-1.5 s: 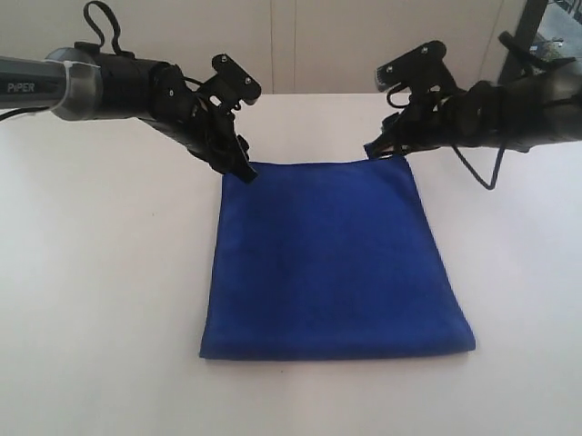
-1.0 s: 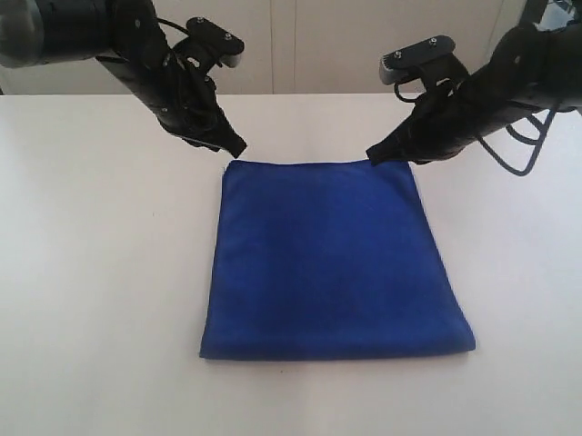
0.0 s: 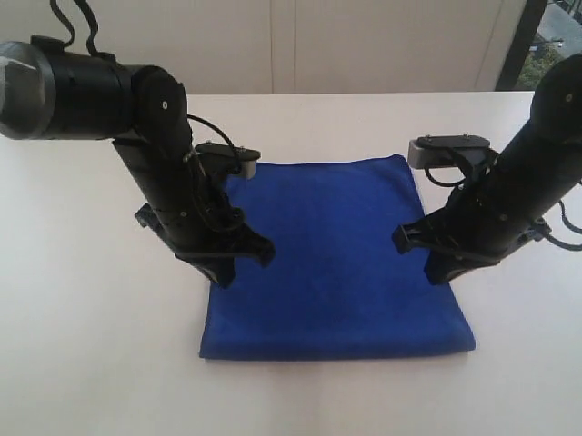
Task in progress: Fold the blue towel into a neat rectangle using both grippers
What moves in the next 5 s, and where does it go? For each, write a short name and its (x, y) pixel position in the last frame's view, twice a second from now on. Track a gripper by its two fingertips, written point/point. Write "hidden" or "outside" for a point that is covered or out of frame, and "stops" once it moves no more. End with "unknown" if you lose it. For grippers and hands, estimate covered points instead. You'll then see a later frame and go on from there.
blue towel: (330, 263) (330, 263) (330, 263) (330, 263) (330, 263) (330, 263) (330, 263) (330, 263) (329, 268) (326, 261) (324, 243)
robot's left gripper: (226, 277)/(229, 278) (216, 319)/(219, 319) (209, 331)/(212, 331) (210, 328)/(214, 328) (206, 307)/(209, 308) (218, 322)/(219, 325) (224, 328)/(227, 356) (215, 336)/(216, 370) (217, 351)/(217, 356) (204, 333)/(204, 338) (217, 268)/(218, 272)
robot's right gripper: (430, 278)/(430, 278) (431, 303)/(431, 303) (431, 312)/(431, 312) (433, 331)/(433, 331) (433, 299)/(433, 299) (448, 325)/(450, 319) (456, 362)/(457, 326) (449, 375)/(451, 341) (448, 361)/(449, 358) (452, 331)/(453, 327) (447, 273)/(448, 269)

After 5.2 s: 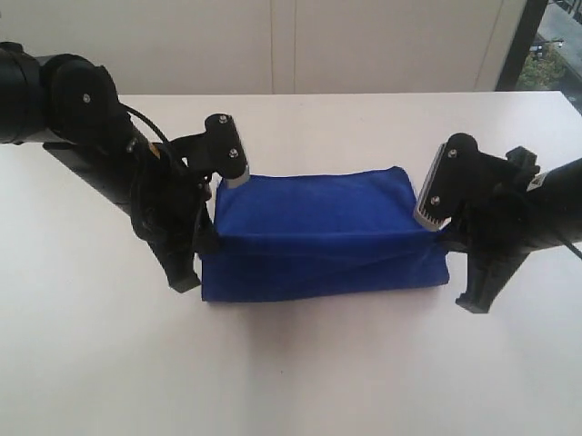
blue towel: (323, 237) (322, 230) (320, 222) (317, 213) (318, 213) stops
robot's left gripper: (214, 242)/(216, 246) (233, 205)/(235, 208) (220, 188)/(223, 192) (227, 162)/(230, 165) (231, 169)/(234, 172) (233, 165)/(236, 168) (234, 160)/(237, 163) (235, 167)/(237, 171) (235, 164)/(238, 167) (233, 157)/(241, 168) (229, 151)/(246, 174)
robot's right gripper: (444, 243)/(445, 240) (426, 205)/(428, 202) (419, 199)/(421, 197) (405, 175)/(407, 173) (401, 168)/(402, 166) (400, 174)/(402, 172) (401, 166)/(403, 164) (403, 165)/(404, 163) (404, 168)/(406, 166) (401, 174)/(410, 161) (398, 169)/(417, 145)

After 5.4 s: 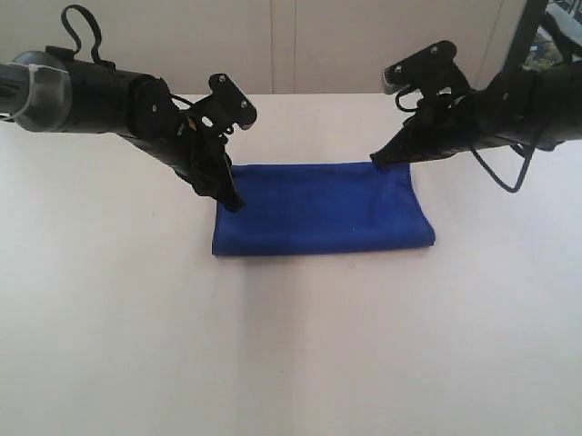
robot's left gripper: (230, 173)/(233, 176) (229, 172)/(232, 172) (239, 197)/(242, 198) (241, 202)/(244, 202) stops
robot's right gripper: (403, 143)/(404, 143) (388, 158)/(389, 158) (400, 182)/(400, 182) (402, 208)/(402, 208) (410, 220)/(410, 220) (397, 182)/(397, 182) (394, 206)/(395, 206) (395, 183)/(395, 183) (406, 175)/(406, 175) (409, 212)/(409, 212) (395, 198)/(395, 198)

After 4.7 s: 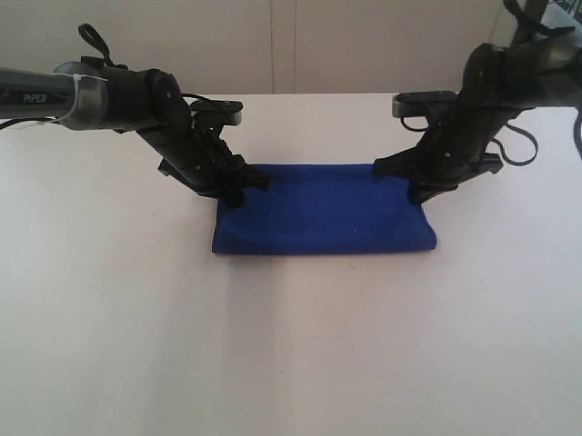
blue towel: (322, 209) (317, 209) (312, 209) (306, 210) (300, 211) (298, 212) stops
robot's left gripper: (241, 202)/(244, 202) (241, 202)/(243, 202) (230, 203)/(233, 203) (224, 205)/(226, 206) (216, 194)/(218, 195) (207, 145)/(210, 145) (125, 134)/(128, 134) (95, 120)/(98, 119) (96, 141)/(99, 140) (61, 144)/(64, 144) (51, 218)/(55, 217)
robot's right gripper: (411, 200)/(411, 200) (391, 215)/(391, 215) (403, 175)/(403, 175) (405, 176)/(406, 176) (405, 176)/(406, 176) (444, 170)/(444, 170) (450, 214)/(450, 214) (423, 228)/(423, 228) (403, 243)/(403, 243) (438, 213)/(438, 213) (495, 186)/(495, 186)

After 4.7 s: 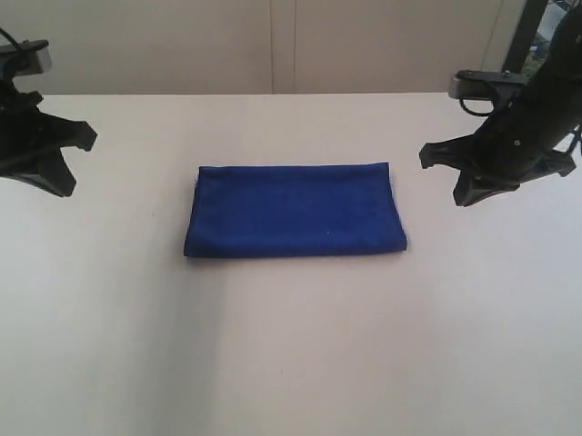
robot's left gripper: (65, 187)/(69, 186) (23, 210)/(27, 209) outside outside stops
robot's right gripper: (459, 200)/(459, 200) (537, 164)/(538, 164) outside outside outside outside outside outside outside outside outside

